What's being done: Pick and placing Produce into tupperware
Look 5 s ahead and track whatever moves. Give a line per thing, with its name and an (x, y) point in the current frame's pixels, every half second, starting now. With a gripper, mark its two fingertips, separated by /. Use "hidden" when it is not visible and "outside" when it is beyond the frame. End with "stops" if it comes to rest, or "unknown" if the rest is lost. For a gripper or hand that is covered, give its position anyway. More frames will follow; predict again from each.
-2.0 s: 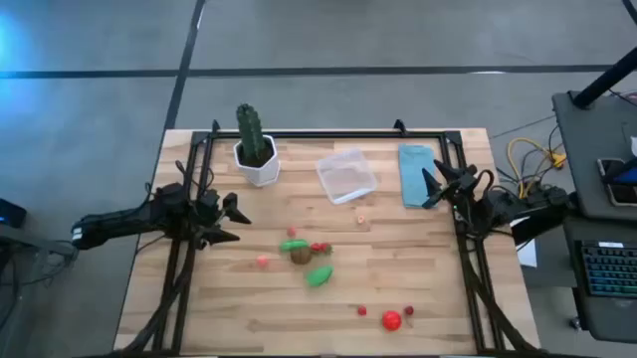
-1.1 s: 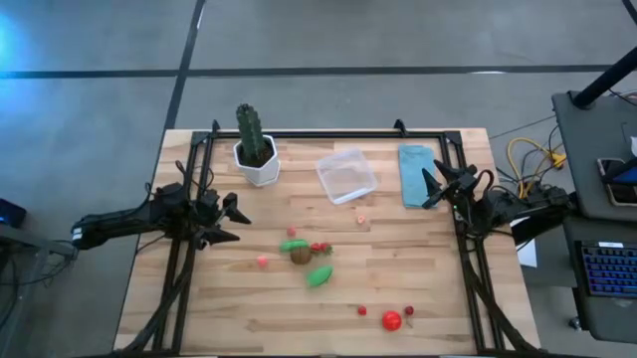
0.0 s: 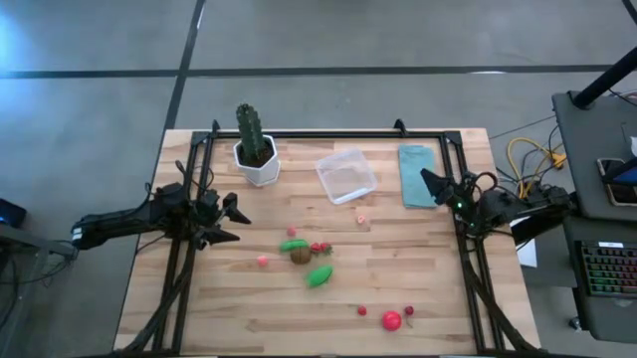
robot's right gripper: (421, 171)/(422, 170) (432, 160)/(431, 164) (412, 180)/(410, 179) (421, 242)/(429, 232) (431, 291)/(436, 277) (416, 309)/(418, 295) (416, 299)/(425, 287) (420, 307)/(424, 294) (427, 304)/(419, 290) (419, 318)/(411, 305) (414, 317)/(406, 304)

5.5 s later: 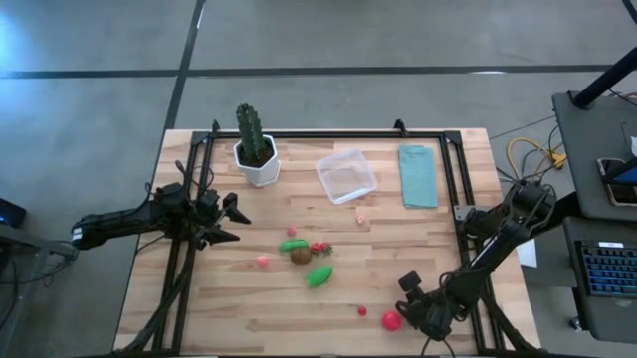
dark red cherry: hidden hidden hidden (388, 241) hidden hidden hidden hidden (363, 183) stops
robot's right gripper: (410, 315)/(405, 306) (409, 313)/(405, 307) (410, 287)/(409, 281) (372, 212)/(374, 207) (350, 183)/(354, 180) (356, 176)/(361, 171) (358, 174)/(364, 166) (373, 209)/(375, 199) (368, 223)/(368, 213) (361, 229)/(361, 218) (359, 226)/(359, 216)

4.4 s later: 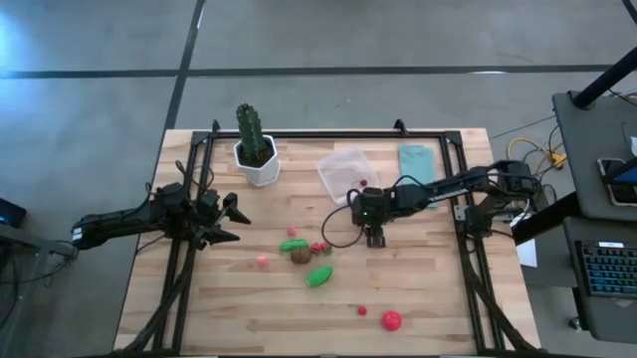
pink cherry: hidden hidden hidden hidden hidden hidden hidden (354, 184) (335, 170) stops
robot's right gripper: (362, 229)/(361, 218) (358, 226)/(359, 216) (360, 226)/(361, 217) (360, 225)/(361, 218) (356, 222)/(357, 217) (352, 183)/(354, 178) (358, 186)/(361, 181) (357, 189)/(361, 180) (370, 204)/(371, 191) (394, 244)/(396, 230) (396, 300)/(398, 284)

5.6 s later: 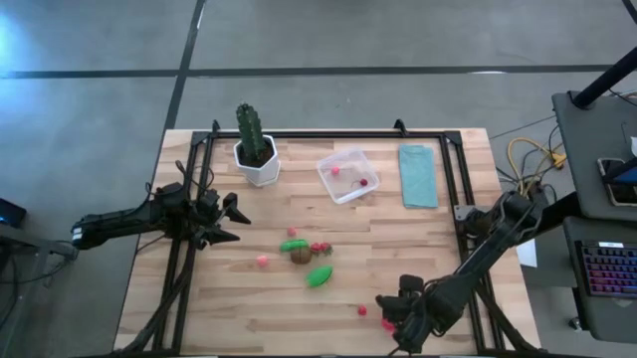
red tomato: (391, 320) (391, 320) (391, 320) hidden hidden hidden hidden (367, 218) (359, 169) (351, 171) (345, 172)
robot's right gripper: (397, 326)/(398, 309) (396, 328)/(397, 306) (395, 333)/(396, 312) (391, 329)/(392, 307) (389, 329)/(391, 308) (390, 325)/(393, 307) (377, 301)/(383, 284) (363, 217)/(376, 206) (352, 175)/(364, 166) (344, 174)/(353, 161) (347, 175)/(357, 159)

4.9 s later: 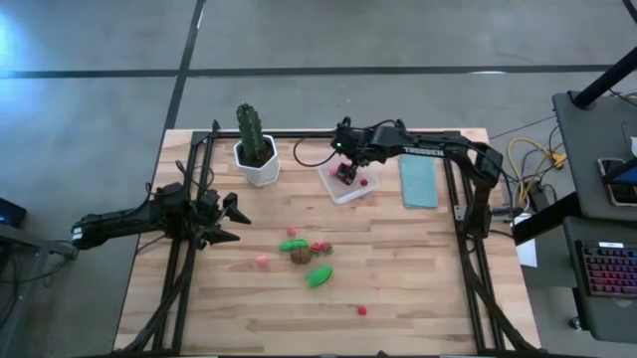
robot's right gripper: (345, 168)/(356, 153) (357, 217)/(362, 198) (369, 281)/(373, 262) (370, 319)/(373, 300) (368, 317)/(372, 299) (361, 313)/(365, 298) (359, 310)/(362, 299) (360, 309)/(362, 301) (351, 296)/(353, 288) (348, 208)/(353, 203) (352, 188)/(360, 181)

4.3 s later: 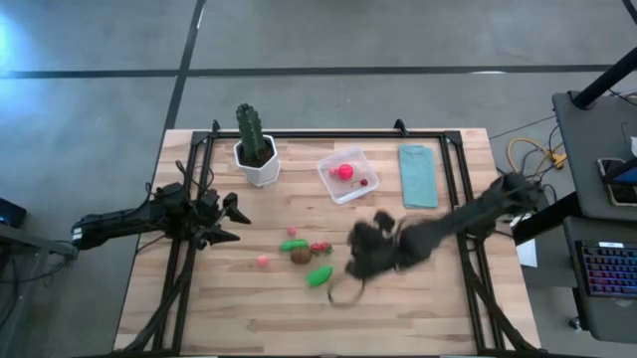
robot's right gripper: (348, 242)/(352, 235) (352, 186)/(357, 181) (345, 199)/(353, 188) (338, 240)/(341, 224) (328, 254)/(332, 240) (321, 250)/(326, 236) (323, 250)/(327, 236) (324, 251)/(328, 237) (325, 252)/(327, 242) (324, 251)/(326, 243) (343, 196)/(348, 189)

